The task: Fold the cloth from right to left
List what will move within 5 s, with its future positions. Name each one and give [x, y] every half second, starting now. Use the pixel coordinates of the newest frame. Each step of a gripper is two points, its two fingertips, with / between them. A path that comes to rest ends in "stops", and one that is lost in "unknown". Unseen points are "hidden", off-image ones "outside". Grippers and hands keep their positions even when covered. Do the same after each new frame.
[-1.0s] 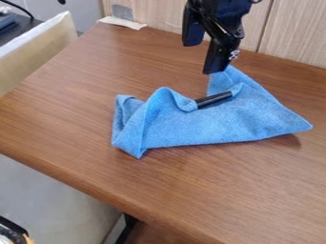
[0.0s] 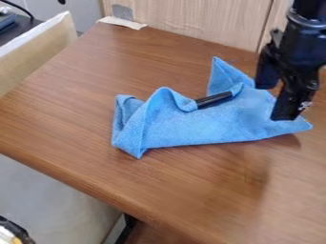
blue cloth: [205, 117] [205, 117] [206, 117] [204, 116] [191, 111] [173, 110] [151, 116] [131, 120] [125, 119] [126, 119] [132, 121]
black marker pen: [213, 100] [213, 100] [216, 101] [215, 101] [204, 97] [192, 96] [178, 100] hidden hidden hidden hidden
black robot gripper: [265, 87]/[282, 118] [288, 107]/[303, 139] [296, 120]/[304, 137] [292, 120]/[297, 128] [275, 94]/[279, 99] [224, 70]/[229, 75] [166, 90]/[171, 95] [125, 119]/[129, 125] [114, 127]/[121, 133] [110, 123]/[122, 133] [113, 105]/[133, 127]

